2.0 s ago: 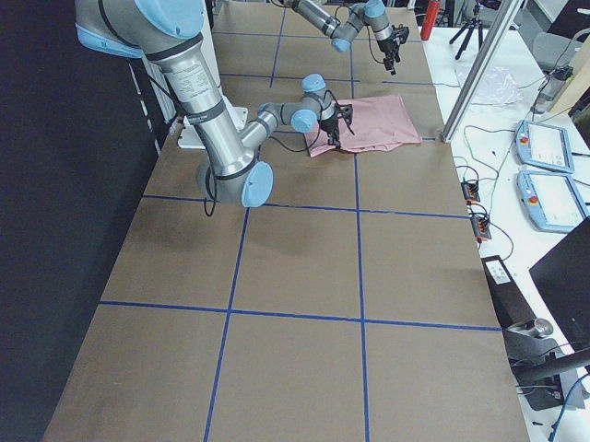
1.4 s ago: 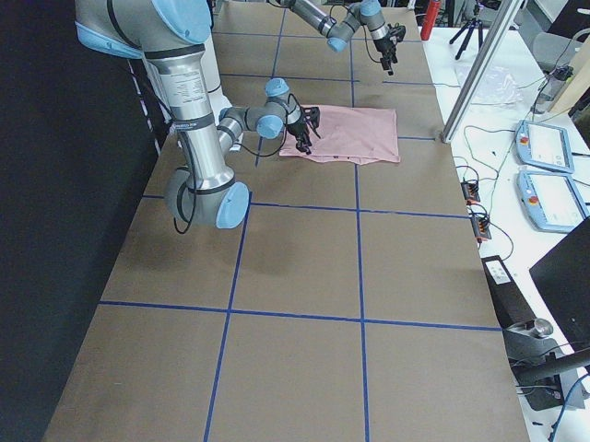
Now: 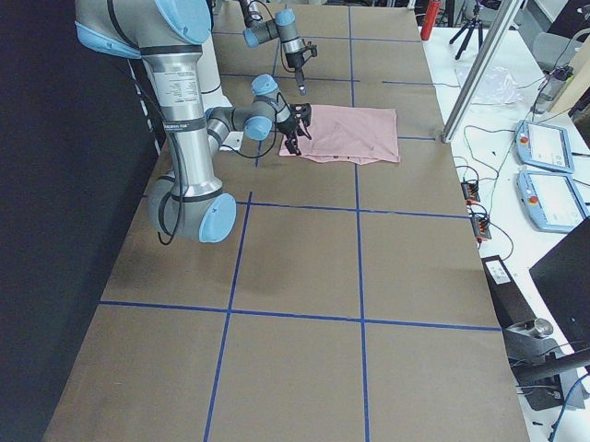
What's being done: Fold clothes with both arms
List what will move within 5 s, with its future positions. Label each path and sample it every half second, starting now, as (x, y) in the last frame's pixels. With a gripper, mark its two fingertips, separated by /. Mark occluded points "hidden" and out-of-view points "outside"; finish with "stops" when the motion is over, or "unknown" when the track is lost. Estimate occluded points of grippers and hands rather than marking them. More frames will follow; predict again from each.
robot's left gripper: (301, 95)/(301, 99) (294, 103)/(295, 106) (292, 106)/(293, 109) stops
robot's right gripper: (301, 137)/(300, 154) (301, 137)/(300, 154) (301, 137)/(300, 155) (301, 137)/(300, 155) (301, 138)/(300, 155) (301, 138)/(300, 155) (300, 133)/(296, 150) (298, 139)/(293, 151) (294, 140)/(288, 151) (291, 143)/(286, 152) (290, 144)/(285, 153)

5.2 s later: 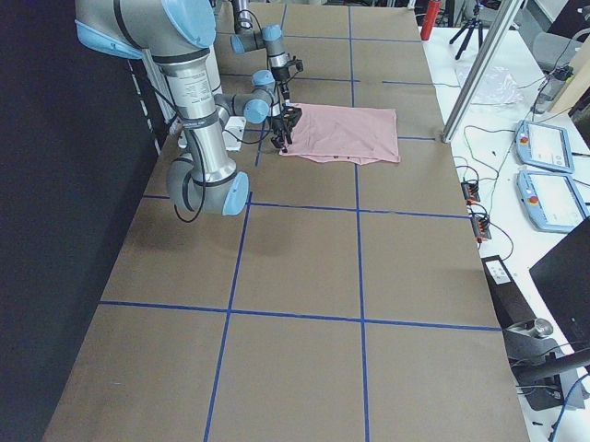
pink cloth: (342, 134) (342, 134) (342, 134) (342, 134) (334, 131) (323, 129) (307, 124) (311, 124) (322, 126) (334, 128) (337, 127)
robot's left gripper: (289, 109)/(289, 109) (289, 109)/(289, 109) (289, 109)/(289, 109) (289, 109)/(289, 109) (288, 104)/(288, 104) (280, 82)/(280, 82) (272, 67)/(272, 67) (290, 71)/(290, 71) (334, 81)/(334, 81) (369, 100)/(369, 100) (373, 105)/(373, 105)
robot's right gripper: (290, 145)/(285, 153) (290, 145)/(285, 152) (289, 144)/(286, 150) (287, 147)/(287, 148) (288, 141)/(287, 142) (278, 122)/(278, 122) (269, 112)/(268, 113) (279, 112)/(279, 112) (310, 116)/(309, 116) (344, 135)/(344, 135) (350, 141)/(350, 141)

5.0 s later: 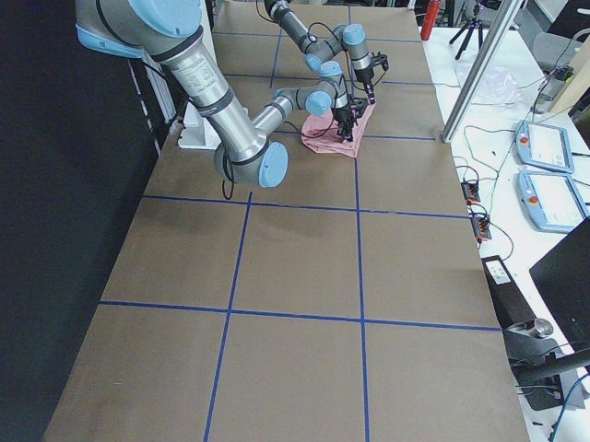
robot's left gripper: (373, 105)/(373, 105) (373, 99)/(374, 105) (367, 64)/(362, 73) (370, 15)/(361, 25) outside outside outside outside outside outside outside/(328, 0)
robot's right gripper: (350, 141)/(350, 141) (356, 136)/(354, 144) (365, 138)/(365, 155) (375, 188)/(383, 208) (355, 256)/(368, 283) (310, 302)/(316, 335) (297, 309)/(300, 343) (298, 303)/(301, 337) stops

